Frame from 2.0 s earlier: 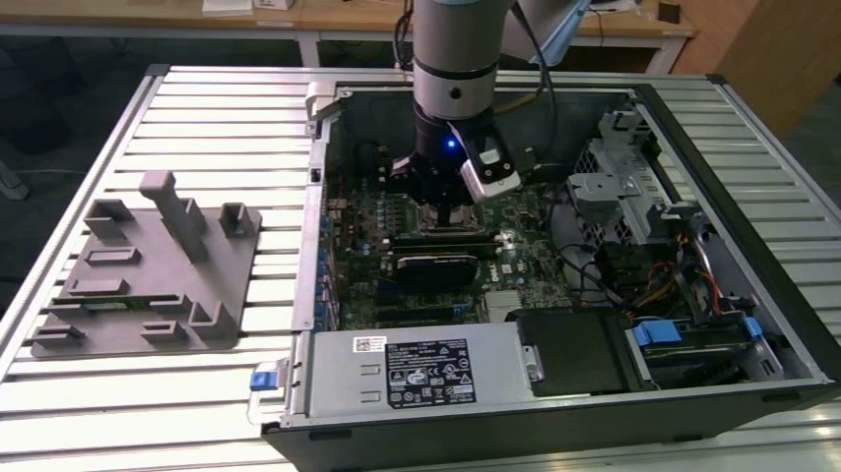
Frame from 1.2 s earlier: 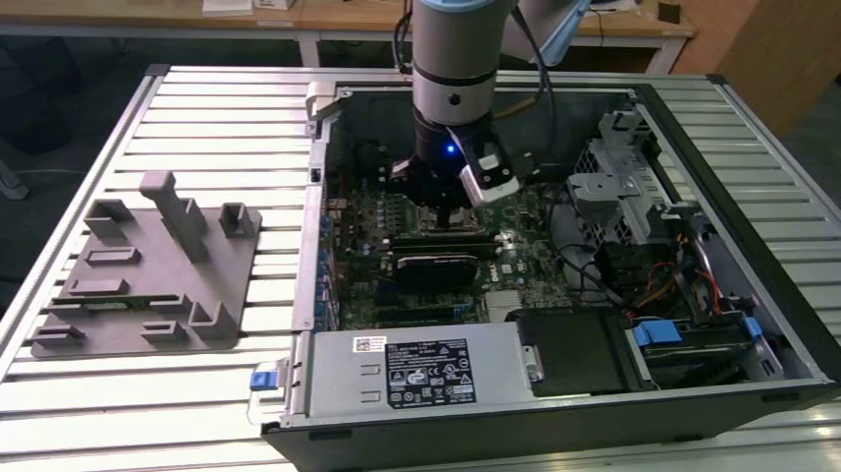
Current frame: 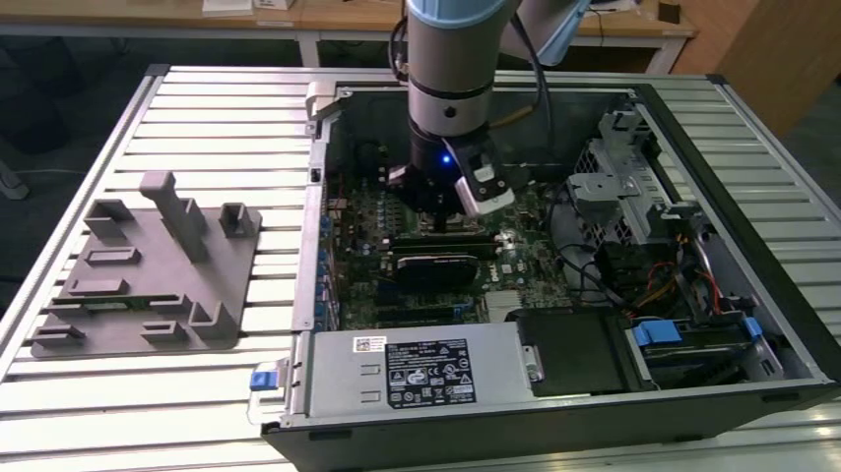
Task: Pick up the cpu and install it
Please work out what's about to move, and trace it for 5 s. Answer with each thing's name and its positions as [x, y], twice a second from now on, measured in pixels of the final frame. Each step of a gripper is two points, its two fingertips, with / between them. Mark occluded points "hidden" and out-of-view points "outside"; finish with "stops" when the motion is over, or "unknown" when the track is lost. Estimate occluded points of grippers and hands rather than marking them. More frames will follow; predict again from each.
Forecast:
gripper: [438, 228]/[438, 228] [437, 230]/[436, 230] [433, 230]/[433, 230] [429, 230]/[429, 230] [427, 231]/[426, 231] [424, 230]/[424, 230] [421, 229]/[421, 229] stops

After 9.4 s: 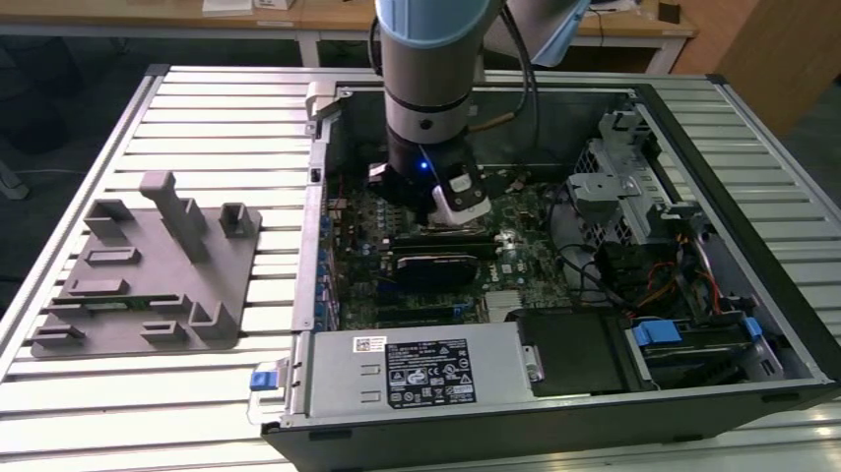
gripper: [420, 218]/[420, 218] [425, 221]/[424, 221] [435, 220]/[435, 220] [439, 217]/[439, 217] [441, 212]/[441, 212] [445, 209]/[444, 209] [447, 208]/[446, 208] stops

